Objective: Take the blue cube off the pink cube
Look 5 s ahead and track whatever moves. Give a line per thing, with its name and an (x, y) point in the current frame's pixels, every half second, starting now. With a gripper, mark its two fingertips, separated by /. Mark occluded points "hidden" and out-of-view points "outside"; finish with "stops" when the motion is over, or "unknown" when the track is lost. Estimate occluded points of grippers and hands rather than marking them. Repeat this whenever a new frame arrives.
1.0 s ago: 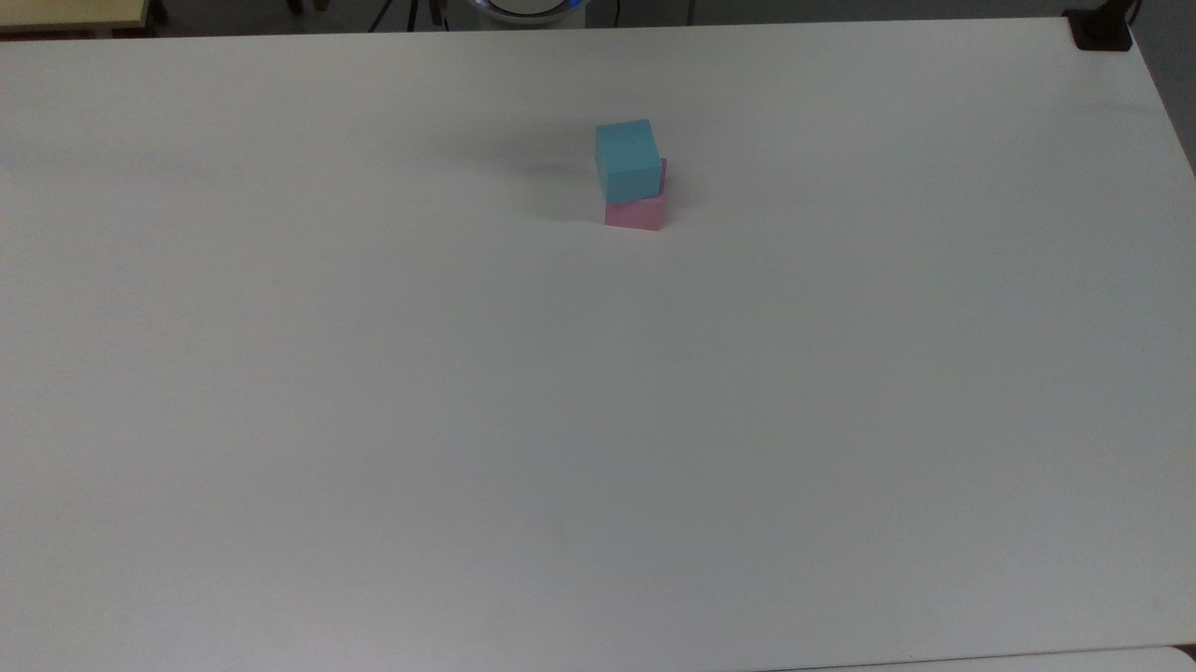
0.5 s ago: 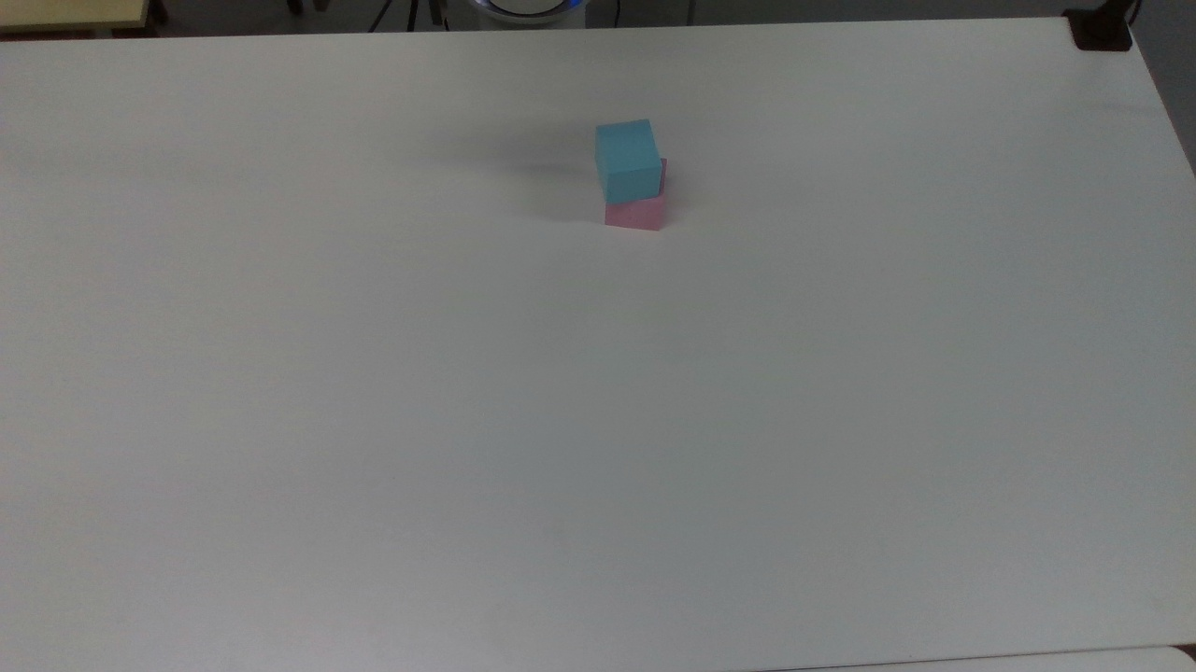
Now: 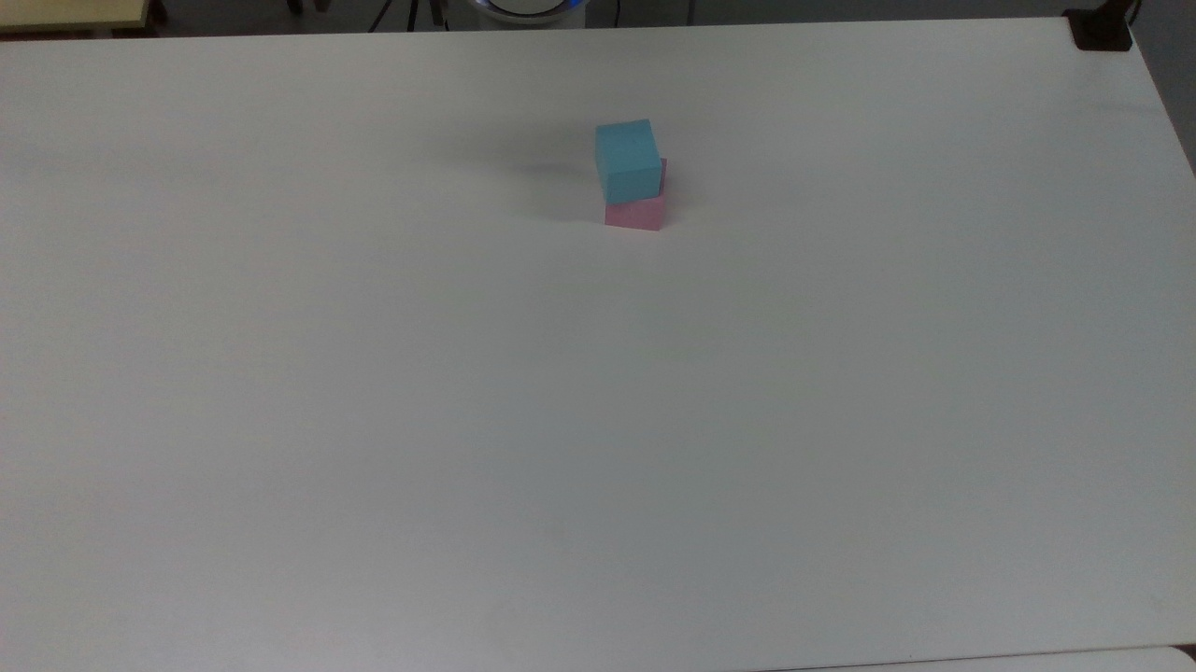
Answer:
blue cube: (628, 162) (628, 162) (628, 162) (628, 162) (628, 162) (629, 157) (582, 146) (410, 165) (329, 212) (324, 249) (327, 250)
gripper: (330, 2)/(440, 9) outside (486, 31)/(582, 25) (555, 75)/(639, 63) (594, 117)/(674, 108) (616, 132)/(682, 125) (562, 122)/(613, 114) (372, 146)/(423, 133) (300, 216)/(350, 206) (297, 246)/(355, 234) (250, 217)/(336, 213)

